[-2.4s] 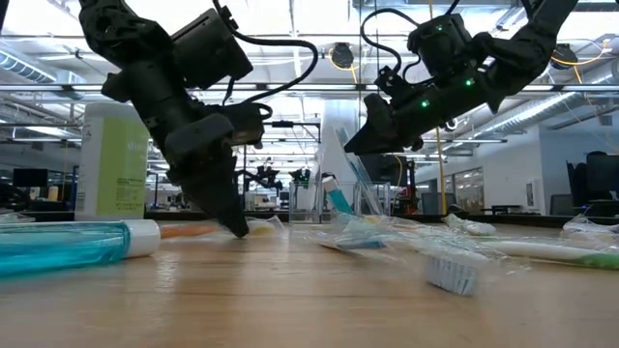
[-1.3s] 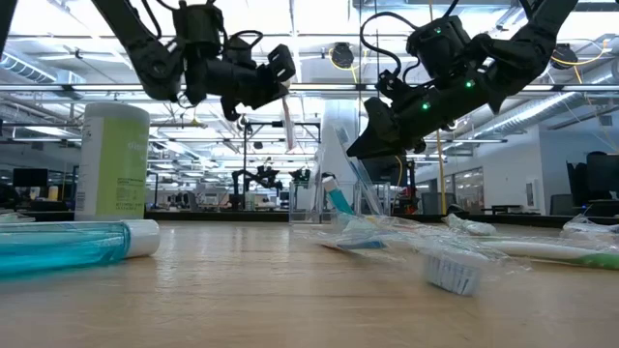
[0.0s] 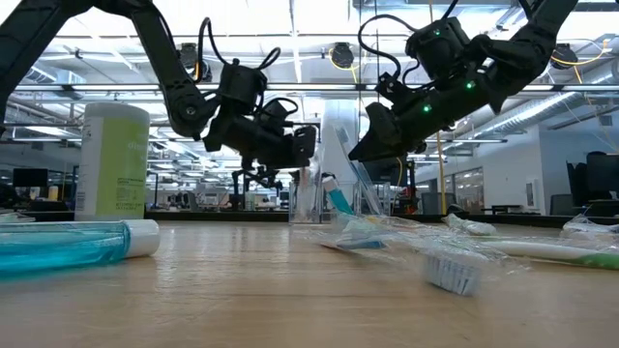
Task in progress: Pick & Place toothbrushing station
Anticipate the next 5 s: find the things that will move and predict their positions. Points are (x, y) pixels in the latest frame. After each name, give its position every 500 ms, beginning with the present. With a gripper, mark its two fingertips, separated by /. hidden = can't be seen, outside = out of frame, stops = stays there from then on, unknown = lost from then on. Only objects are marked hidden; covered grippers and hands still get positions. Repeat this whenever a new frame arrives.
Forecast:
robot's left gripper: (306, 163)/(311, 162) (299, 164)/(310, 163) (310, 148)/(322, 145) (314, 157)/(324, 154) (320, 148)/(329, 146) (325, 156)/(334, 154) (330, 166)/(339, 163) (327, 179)/(335, 179) (326, 179)/(333, 179) (326, 182)/(329, 181) (323, 180)/(326, 180)

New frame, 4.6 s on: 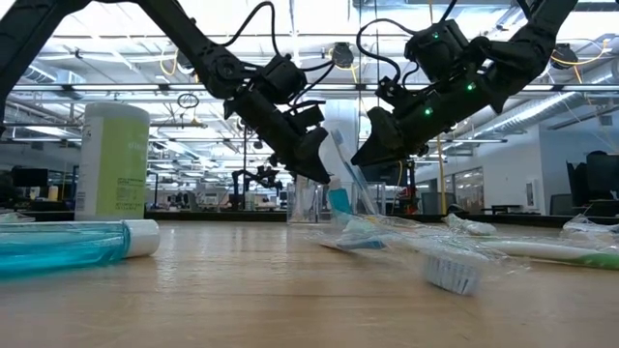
robot's left gripper: (325, 182)/(328, 182) (321, 182)/(323, 183) (321, 182)/(322, 182) (325, 165)/(325, 165) (318, 171)/(318, 171) (327, 166)/(327, 166) (327, 166)/(327, 168) (321, 168)/(322, 172) (329, 164)/(336, 162) (325, 175)/(334, 174) (323, 185)/(332, 184)

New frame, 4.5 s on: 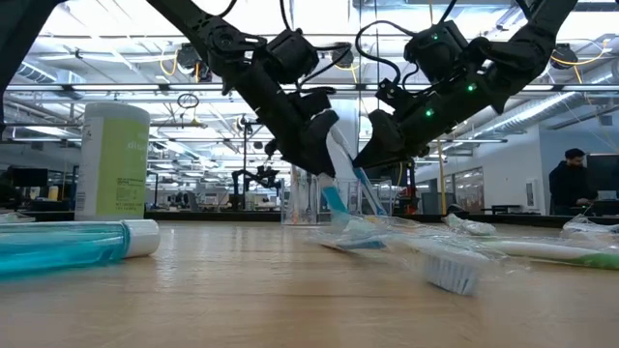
small blue mouthwash bottle: (334, 198) (333, 198) (333, 198) (329, 198) (323, 197) stops
robot's left gripper: (325, 175)/(334, 174) (323, 185)/(332, 184) (321, 188)/(326, 187) (319, 158)/(323, 157) (317, 152)/(319, 150) (318, 177)/(320, 177) (323, 173)/(325, 175) (317, 161)/(320, 162) (269, 114)/(269, 111) (232, 135)/(232, 129) (214, 187)/(214, 183)
robot's right gripper: (356, 164)/(364, 164) (356, 164)/(364, 165) (356, 164)/(364, 165) (356, 164)/(364, 165) (356, 164)/(364, 165) (356, 164)/(364, 165) (356, 164)/(364, 165) (356, 164)/(364, 165) (367, 171)/(374, 171) (430, 172)/(441, 175) (455, 214)/(469, 217)

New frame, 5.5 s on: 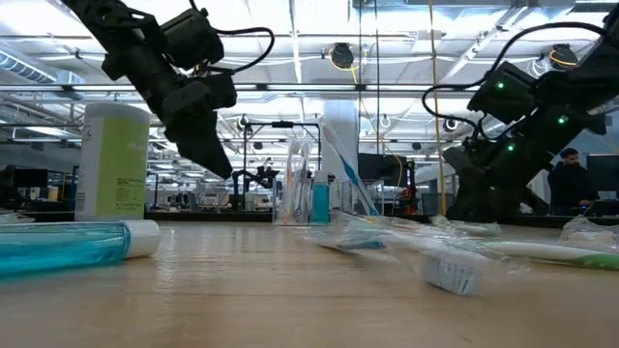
wrapped pale white toothbrush: (467, 227) (469, 227) (471, 228) (418, 128) (373, 58) (364, 106) (354, 155) (357, 168) (363, 171) (354, 175) (346, 178)
robot's left gripper: (231, 176)/(232, 171) (232, 175)/(233, 170) (232, 175)/(233, 170) (239, 170)/(239, 165) (259, 150)/(259, 145) (259, 149)/(258, 144) (259, 149)/(258, 144) (257, 151)/(256, 146) (257, 151)/(256, 145) (257, 151)/(256, 145) (260, 148)/(259, 142)
robot's right gripper: (450, 219)/(464, 225) (439, 218)/(450, 224) (432, 229)/(433, 230) (394, 124)/(394, 124) (349, 40)/(349, 40) (331, 114)/(331, 114) (336, 137)/(336, 137) (350, 137)/(351, 136) (371, 136)/(374, 135) (365, 156)/(374, 150) (339, 101)/(349, 100)

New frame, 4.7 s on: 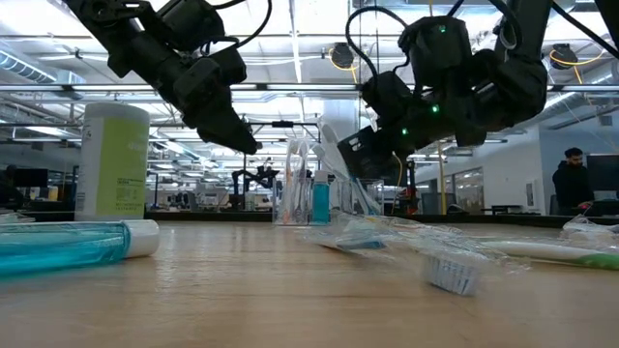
wrapped orange toothbrush: (289, 181) (289, 181) (289, 181) (289, 181) (289, 181) (289, 181) (289, 181) (290, 181) (304, 181) (310, 181) (310, 181)
clear plastic organizer: (328, 203) (328, 203) (328, 203) (328, 203) (328, 203) (328, 203) (328, 203) (329, 203) (342, 202) (349, 202) (349, 202)
small blue mouthwash bottle: (321, 196) (321, 196) (321, 196) (321, 196) (321, 196) (321, 196) (321, 196) (322, 196) (341, 196) stops
wrapped blue and white toothbrush: (349, 172) (349, 172) (349, 171) (349, 171) (349, 171) (349, 172) (349, 172) (350, 172) (364, 173) (371, 173) (371, 173)
wrapped grey and white toothbrush: (302, 182) (302, 182) (302, 182) (302, 182) (302, 182) (302, 182) (302, 182) (303, 182) (315, 182) (321, 182) (321, 182)
wrapped pale white toothbrush: (346, 178) (346, 178) (346, 179) (346, 178) (347, 167) (358, 137) (363, 148) (363, 167) (367, 168) stops
robot's left gripper: (257, 151)/(256, 145) (268, 137)/(268, 131) (271, 134)/(271, 127) (271, 134)/(271, 128) (270, 134)/(270, 128) (267, 138)/(267, 132) (270, 135)/(269, 129) (269, 136)/(269, 129) (268, 137)/(268, 131) (267, 139)/(267, 132) (169, 197)/(168, 188)
robot's right gripper: (363, 150)/(373, 145) (340, 94)/(347, 95) (335, 146)/(344, 152) (325, 158)/(334, 163) (327, 160)/(328, 160) (345, 112)/(345, 112) (354, 111)/(354, 111) (352, 148)/(352, 148) (360, 158)/(360, 158) (361, 154)/(366, 156) (384, 115)/(388, 116)

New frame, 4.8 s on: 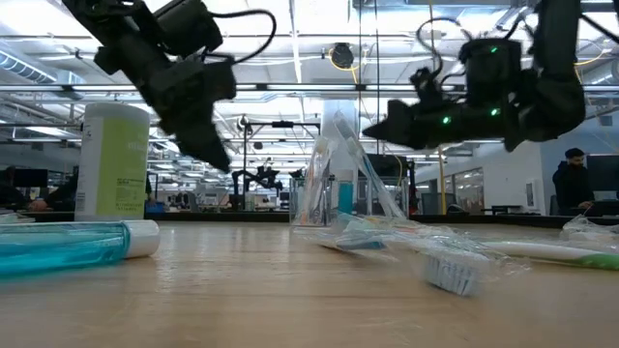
wrapped green and white toothbrush: (8, 220) (8, 220) (8, 220) (25, 214) (47, 207) (105, 177) (276, 96) (308, 158) (309, 176) (309, 177) (306, 172)
robot's left gripper: (231, 171)/(230, 162) outside outside outside (10, 238)/(19, 241) (158, 172)/(160, 171) (283, 57)/(284, 57) (310, 137)/(311, 137) (310, 154)/(310, 154) (322, 162)/(328, 160) (299, 141)/(310, 138)
robot's right gripper: (365, 131)/(371, 133) (415, 116)/(419, 117) (420, 107)/(424, 109) (420, 108)/(424, 110) (420, 109)/(423, 112) (419, 120)/(423, 123) (419, 129)/(423, 133) stops

